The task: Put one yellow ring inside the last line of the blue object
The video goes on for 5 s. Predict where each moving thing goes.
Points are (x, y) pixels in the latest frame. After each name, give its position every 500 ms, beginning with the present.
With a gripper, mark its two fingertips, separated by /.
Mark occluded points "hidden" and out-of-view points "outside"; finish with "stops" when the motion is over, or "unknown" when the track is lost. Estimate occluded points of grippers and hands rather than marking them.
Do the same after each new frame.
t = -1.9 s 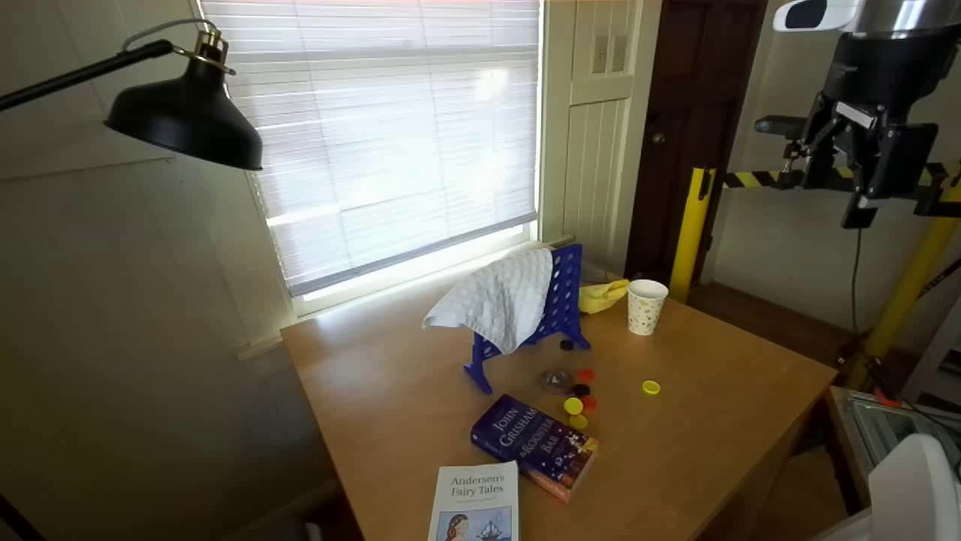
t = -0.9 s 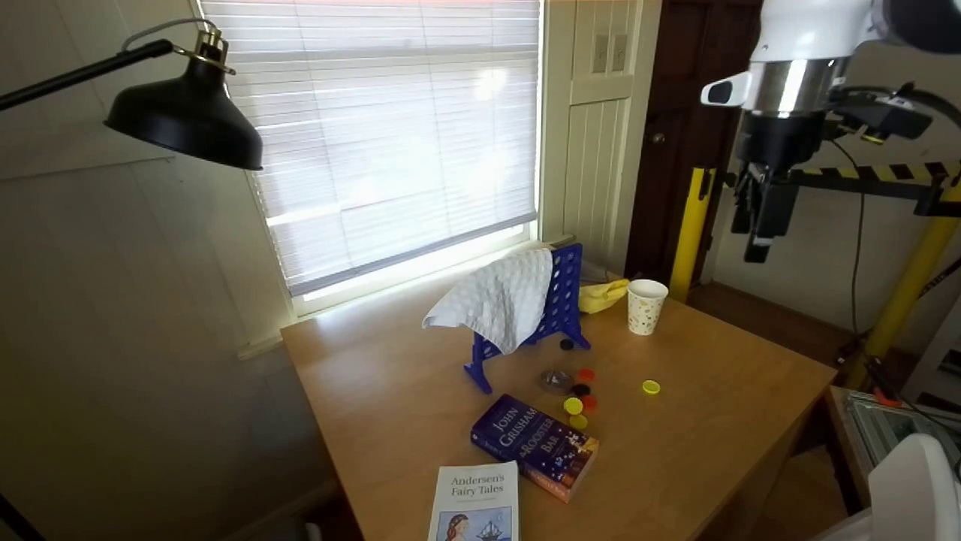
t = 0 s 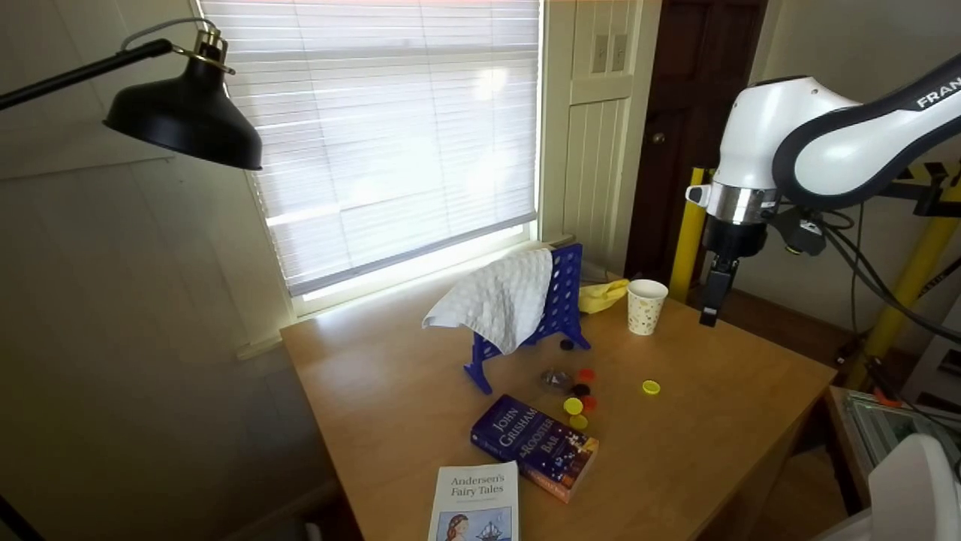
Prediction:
gripper: (716, 300)/(707, 323) (712, 298)/(703, 321) (683, 323)/(668, 345) (665, 350)/(648, 372) (656, 369)/(640, 392) (653, 372)/(638, 394) (652, 374)/(640, 390) stops

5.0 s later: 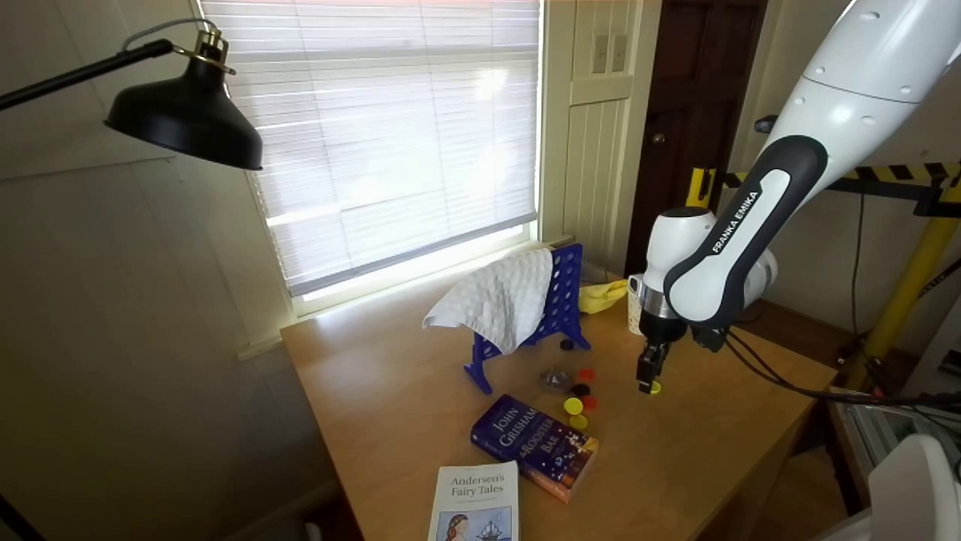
yellow ring: (650, 388) (651, 388) (649, 383) (628, 347) (604, 281) (601, 225) (595, 193) (581, 211) (569, 233) stops
gripper: (655, 374)/(646, 391) (656, 376)/(647, 392) (655, 378)/(648, 393) (643, 369)/(638, 378) (606, 280)/(598, 285) (604, 209)/(594, 209) (601, 186)/(590, 186) (582, 202)/(570, 203) (573, 234)/(561, 236) (574, 228)/(562, 231) (578, 219)/(566, 221)

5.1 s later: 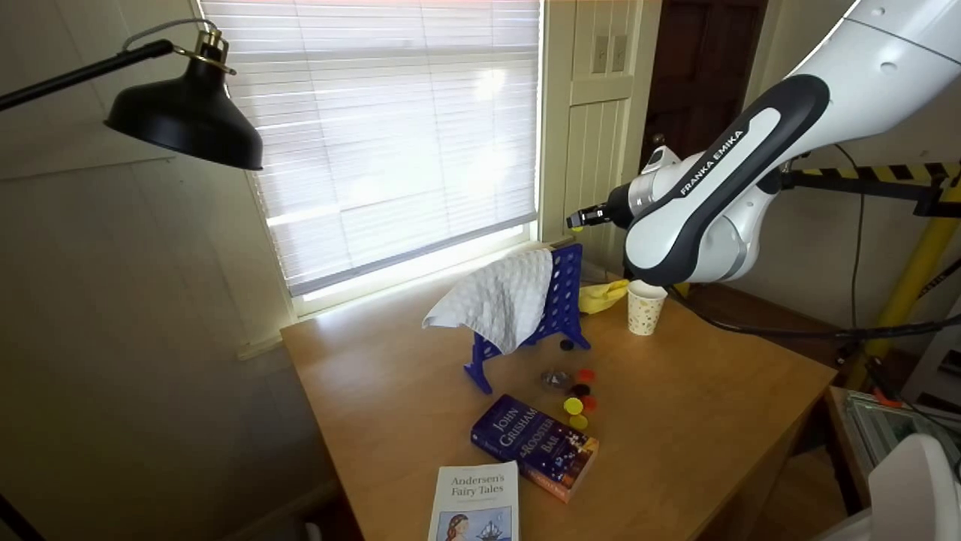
gripper: (580, 221)/(567, 224) (579, 228)/(566, 231) (579, 235)/(567, 239) (577, 236)/(565, 240) (577, 236)/(565, 241) (576, 236)/(564, 241) (574, 237)/(562, 241) (572, 238)/(560, 243) (581, 232)/(554, 241) (584, 210)/(552, 218) (575, 189)/(544, 194)

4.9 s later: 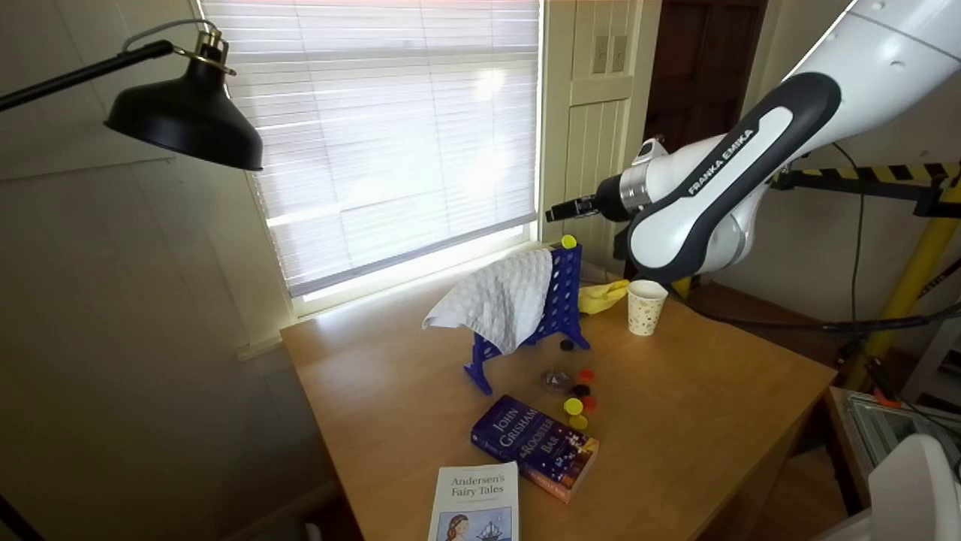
gripper: (578, 210)/(546, 216) (589, 162)/(564, 165) (593, 179)/(584, 181) (562, 161)/(562, 161) (566, 167)/(565, 167) (565, 193)/(565, 193) (562, 207)/(562, 207) (563, 216)/(563, 216) (564, 227)/(563, 227) stops

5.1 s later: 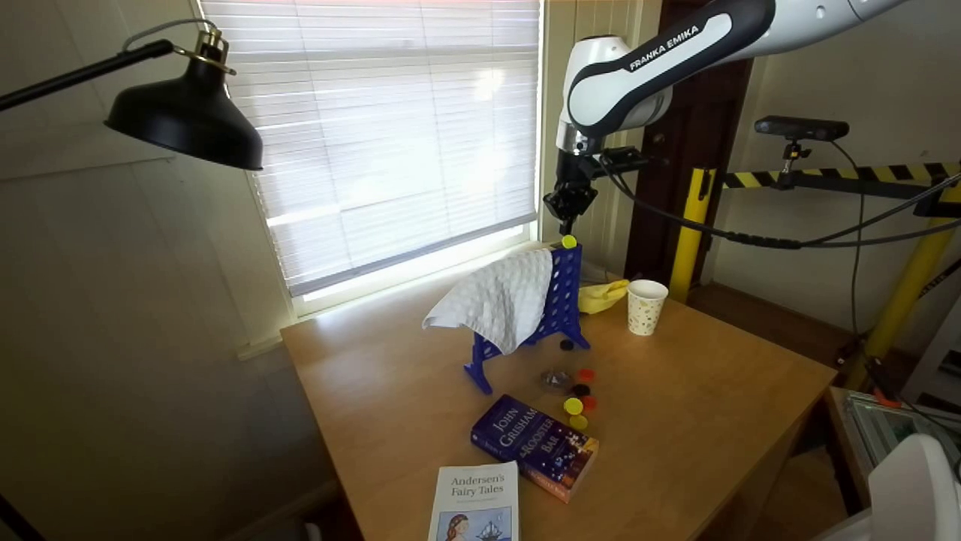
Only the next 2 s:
yellow ring: (569, 240) (572, 261) (568, 314) stops
gripper: (565, 234)/(565, 234) (569, 235)/(569, 235) (566, 228)/(566, 228) (615, 168)/(599, 172) (651, 127)/(619, 135)

